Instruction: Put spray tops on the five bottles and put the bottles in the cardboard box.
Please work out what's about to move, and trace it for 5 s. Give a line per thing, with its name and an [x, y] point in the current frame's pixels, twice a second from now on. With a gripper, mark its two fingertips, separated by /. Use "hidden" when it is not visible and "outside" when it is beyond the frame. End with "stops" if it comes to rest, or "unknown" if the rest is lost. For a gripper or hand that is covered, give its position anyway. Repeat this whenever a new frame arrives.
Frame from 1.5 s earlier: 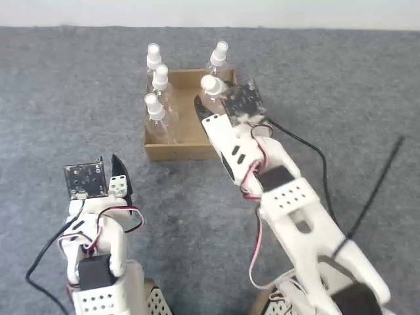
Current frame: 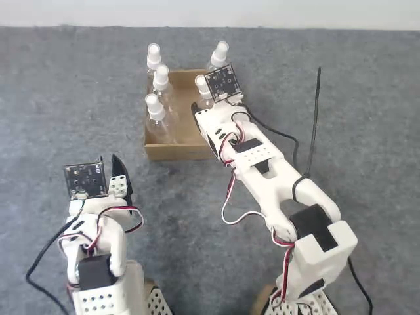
left gripper: [101, 156]/[114, 154] [101, 156]/[114, 154] [101, 156]/[114, 154] [101, 156]/[113, 154] [101, 156]/[113, 154] [101, 155]/[114, 153] [101, 154]/[114, 152] [101, 154]/[114, 152] [101, 154]/[113, 152] [101, 156]/[113, 154] [104, 174]/[117, 173]
right gripper: [194, 103]/[222, 91] [196, 103]/[224, 92] [200, 107]/[227, 95] [205, 109]/[231, 99] [210, 111]/[230, 104] [219, 126]/[230, 123] [229, 147]/[237, 145] [234, 158]/[242, 156] [237, 170]/[245, 167] [244, 201]/[253, 199] [251, 227]/[260, 223]

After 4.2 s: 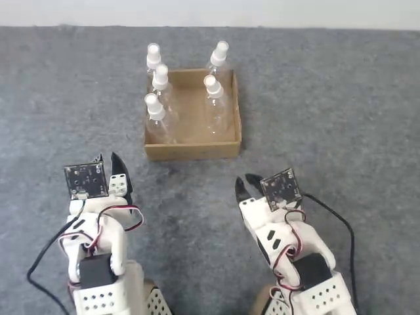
left gripper: [100, 154]/[113, 152] [101, 158]/[113, 156] [107, 190]/[121, 189] [110, 201]/[124, 200] stops
right gripper: [238, 177]/[246, 175] [249, 218]/[257, 214] [251, 228]/[260, 224] stops

